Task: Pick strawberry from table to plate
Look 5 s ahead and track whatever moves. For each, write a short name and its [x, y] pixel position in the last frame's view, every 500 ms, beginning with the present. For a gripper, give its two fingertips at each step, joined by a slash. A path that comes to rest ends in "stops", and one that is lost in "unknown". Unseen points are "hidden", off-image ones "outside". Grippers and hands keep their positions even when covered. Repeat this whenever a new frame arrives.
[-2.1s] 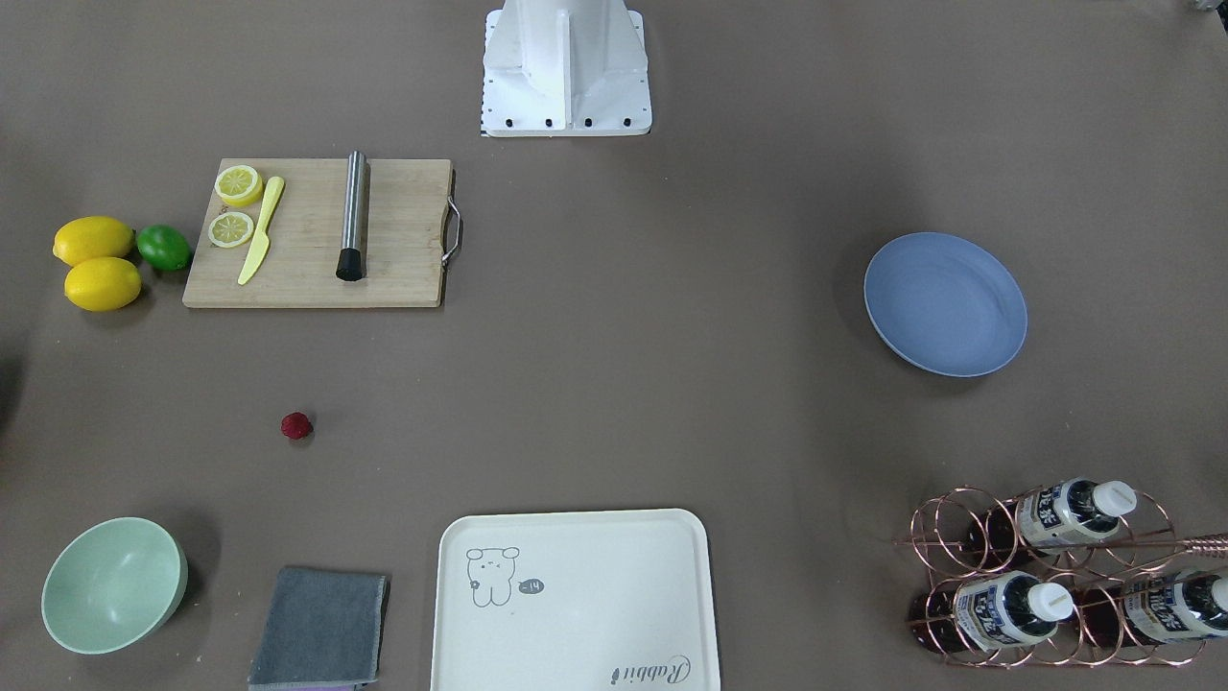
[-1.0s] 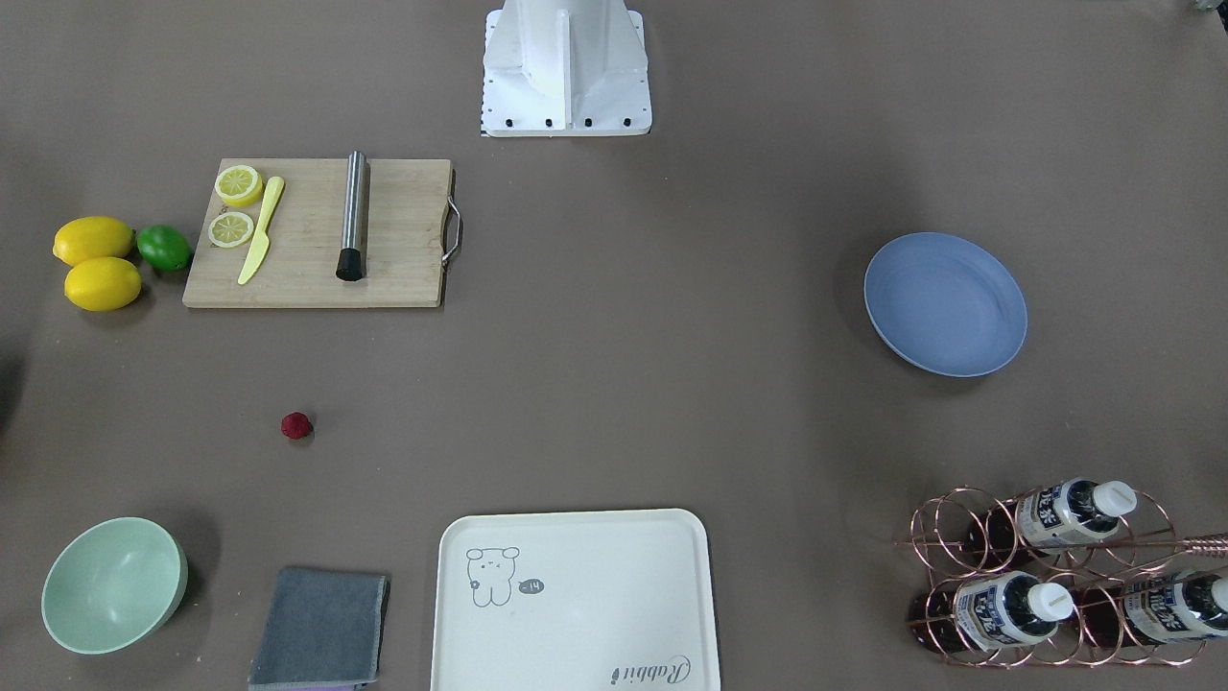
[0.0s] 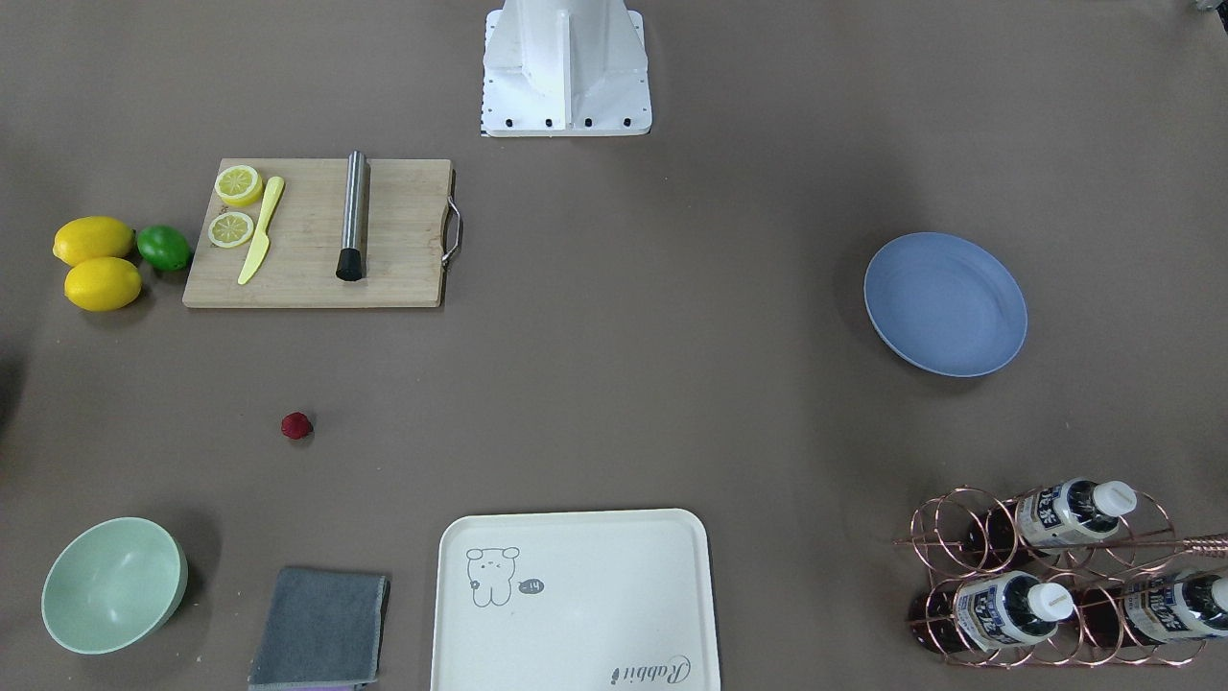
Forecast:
robot's left gripper: outside outside outside outside outside outside outside outside outside outside/[1177, 314] [1192, 359]/[1116, 336]

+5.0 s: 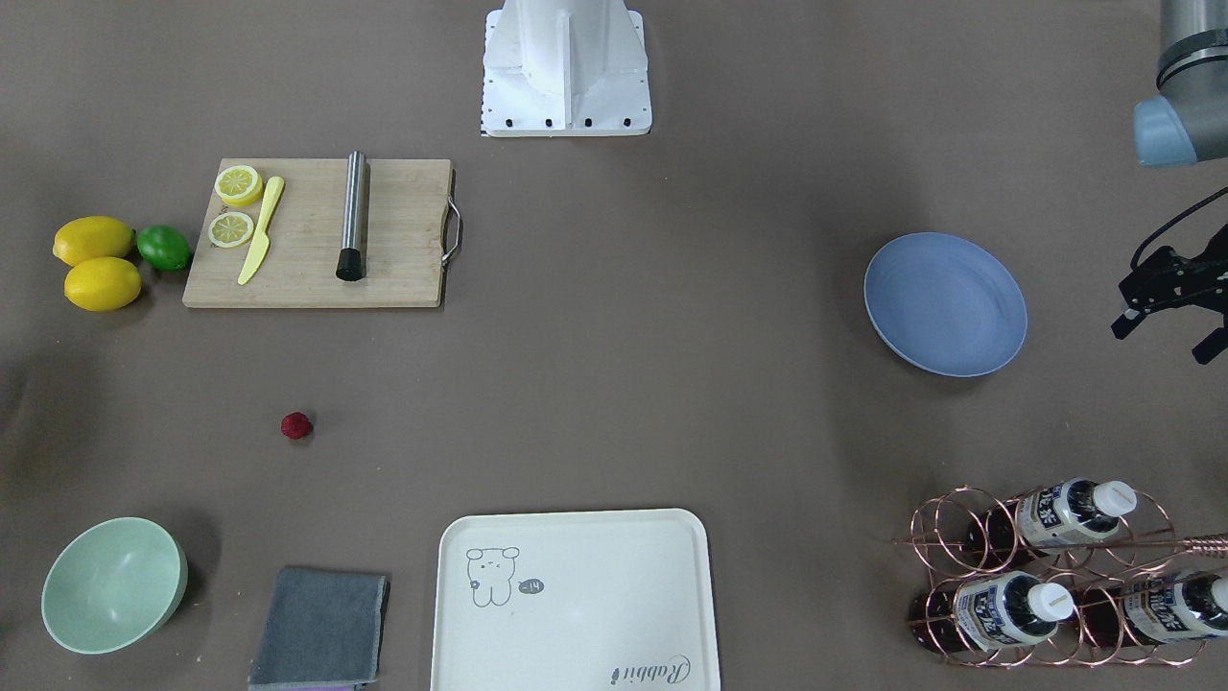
blue plate: [944, 303] [944, 303] [944, 303] [944, 303] [932, 299] [873, 298] [768, 303] [671, 305] [609, 293] [546, 281] [546, 286]
robot's left gripper: [1197, 359]/[1120, 335] [1116, 347]/[1052, 329] [1067, 335]/[1013, 315] [1037, 325]/[993, 307] [1002, 317]/[997, 316] [967, 301]/[965, 300] [885, 311]/[883, 310] [738, 303]/[736, 303] [641, 271]/[638, 270] [620, 273]/[617, 273] [625, 280]/[621, 280]
robot's right gripper: outside outside outside outside outside outside outside outside [35, 354]/outside [63, 356]/outside [97, 359]/[16, 365]

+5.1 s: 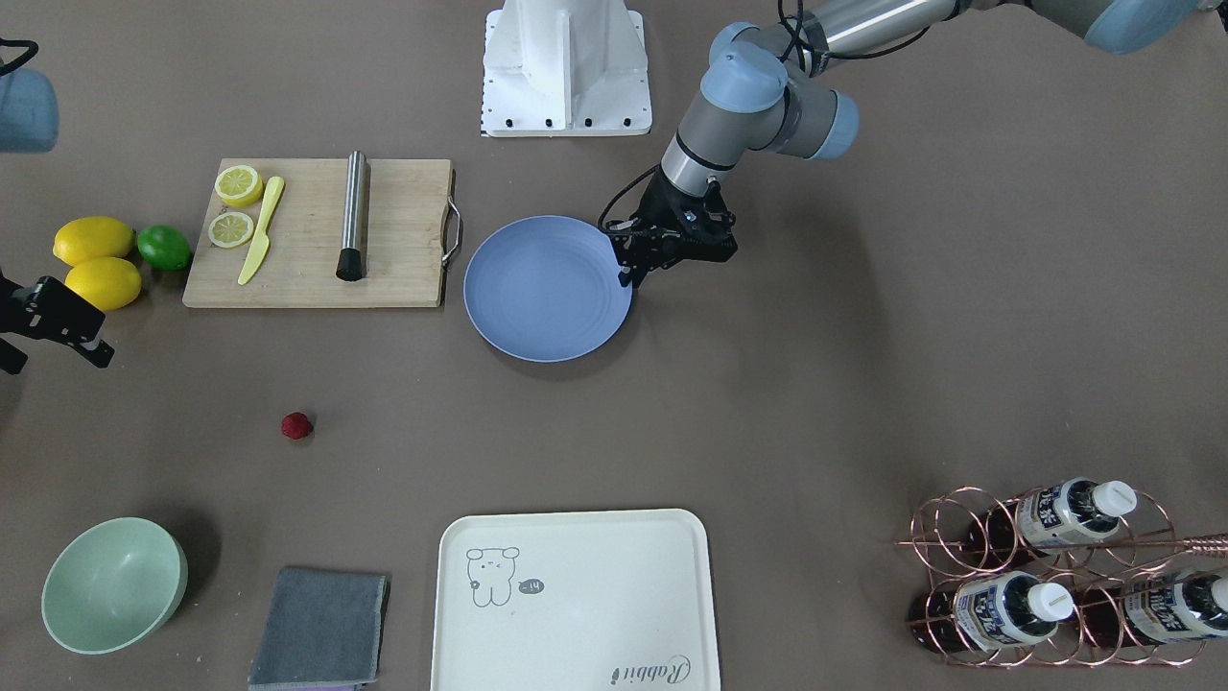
red strawberry: [295, 426] [295, 426] [295, 426] [295, 426] [295, 426] [295, 426] [297, 426] [331, 418] [366, 410] [410, 392] [494, 338]
robot's left gripper: [630, 283]/[622, 282] [676, 304]/[627, 301] [759, 345]/[698, 341] [892, 395]/[820, 386] [953, 407]/[877, 397] [963, 406]/[888, 396] [966, 405]/[890, 396] [971, 402]/[897, 393] [997, 401]/[921, 391] [1139, 385]/[1058, 373] outside/[1169, 325]
robot's right gripper: [105, 360]/[24, 366] [140, 361]/[60, 367] [192, 365]/[112, 371] [266, 381]/[188, 389] [312, 400]/[238, 409] [321, 414]/[250, 425] [333, 414]/[264, 425] [321, 422]/[288, 428] [337, 431]/[312, 434] [433, 391]/[407, 395] [537, 333]/[513, 336]

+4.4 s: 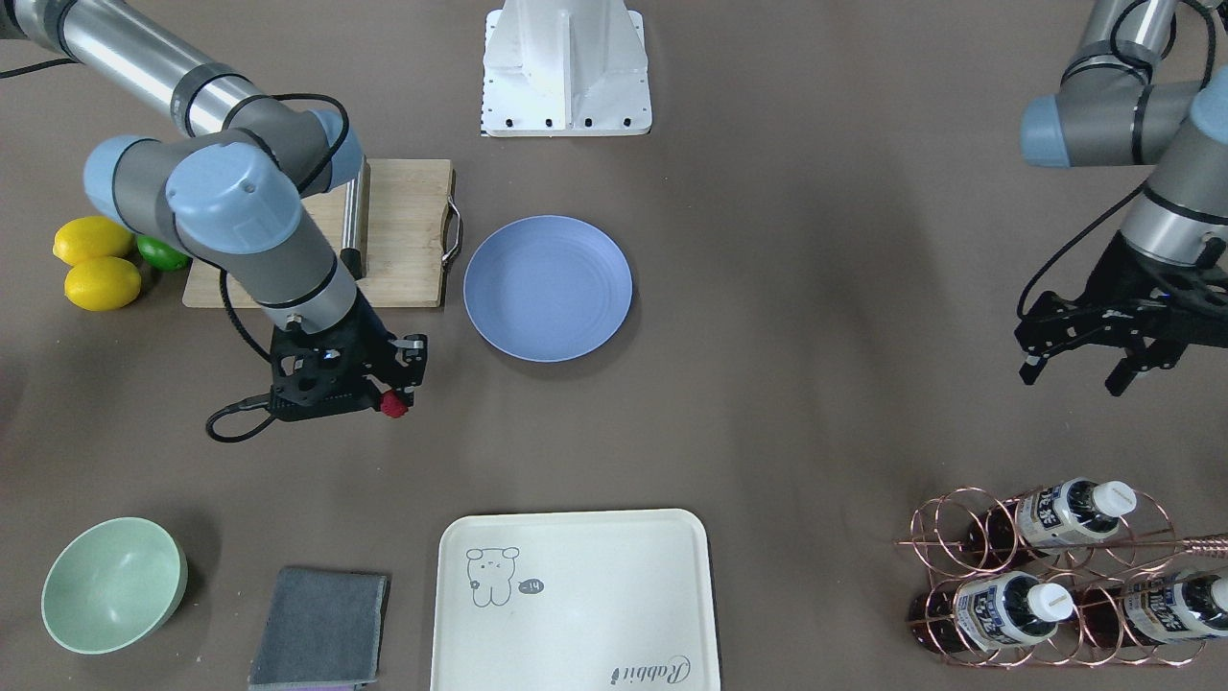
red strawberry: [393, 403] [477, 349] [560, 296] [554, 297] stops
robot's left gripper: [1110, 392]/[1029, 381] outside/[1152, 334] outside/[1211, 299] outside/[1215, 296] outside/[1216, 297] outside/[1216, 298] outside/[1213, 295] outside/[1210, 294] outside/[1210, 294] outside/[1222, 288] outside
robot's right gripper: [409, 401]/[384, 406] [519, 345]/[494, 348] [572, 298]/[549, 301] [562, 293]/[540, 296] [557, 295]/[530, 299] [571, 290]/[505, 296] [461, 309]/[386, 314] [210, 333]/[119, 342] outside outside outside

